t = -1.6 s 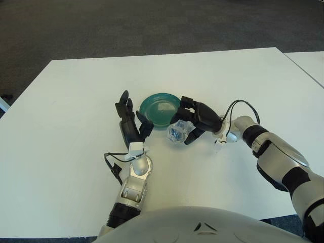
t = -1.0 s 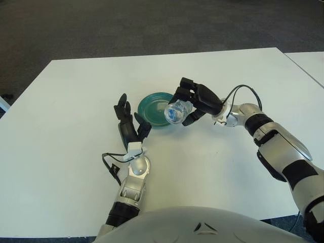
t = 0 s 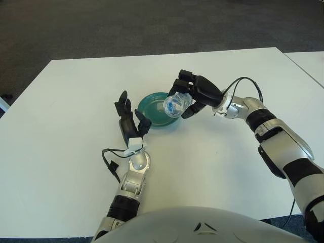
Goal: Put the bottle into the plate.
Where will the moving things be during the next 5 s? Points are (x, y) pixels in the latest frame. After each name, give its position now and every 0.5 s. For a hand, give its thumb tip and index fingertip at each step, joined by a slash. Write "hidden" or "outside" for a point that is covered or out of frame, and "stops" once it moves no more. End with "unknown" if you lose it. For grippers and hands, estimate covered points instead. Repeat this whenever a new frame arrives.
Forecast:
clear plastic bottle with blue cap: (179, 104) (172, 107) (166, 110) (161, 109) (160, 110) (157, 110) (156, 107) (155, 104) stops
left robot hand: (136, 110)/(125, 91) (137, 109)/(126, 91) (136, 109)/(125, 91) (133, 110)/(122, 93) (133, 112)/(122, 95) (136, 118)/(125, 100) (137, 120)/(125, 102) (138, 122)/(125, 103) (136, 123)/(124, 104) (135, 124)/(122, 105) (132, 124)/(119, 106)
right robot hand: (183, 117)/(169, 95) (176, 120)/(162, 99) (169, 122)/(156, 102) (164, 120)/(151, 101) (163, 121)/(150, 102) (159, 122)/(146, 102) (157, 119)/(145, 99) (154, 114)/(145, 95) (154, 114)/(145, 95) (154, 114)/(145, 95) (155, 113)/(145, 92)

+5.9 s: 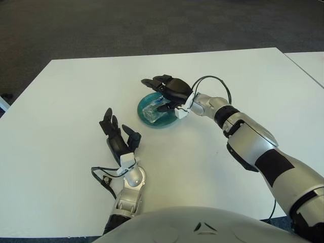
left robot hand: (123, 125)/(110, 108) (122, 125)/(110, 108) (120, 125)/(108, 108) (113, 127)/(103, 110) (106, 130)/(95, 117) (109, 135)/(100, 122) (112, 140)/(105, 127) (115, 144)/(110, 132) (109, 146)/(104, 133) (105, 147)/(98, 134) (102, 147)/(95, 134)
right robot hand: (158, 109)/(142, 81) (155, 105)/(142, 78) (169, 85)/(153, 69) (195, 87)/(176, 71) (191, 95)/(175, 80) (193, 99)/(177, 84) (194, 102)/(180, 88) (196, 106)/(182, 92) (198, 106)/(187, 90) (199, 105)/(191, 89) (199, 106)/(190, 90)

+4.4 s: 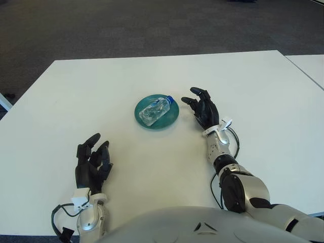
right robot hand: (199, 105)/(191, 89) (199, 106)/(191, 90) (198, 106)/(189, 91) (196, 107)/(186, 92) (199, 111)/(188, 95) (213, 116)/(200, 98) (221, 118)/(208, 100) (222, 120)/(210, 102) stops

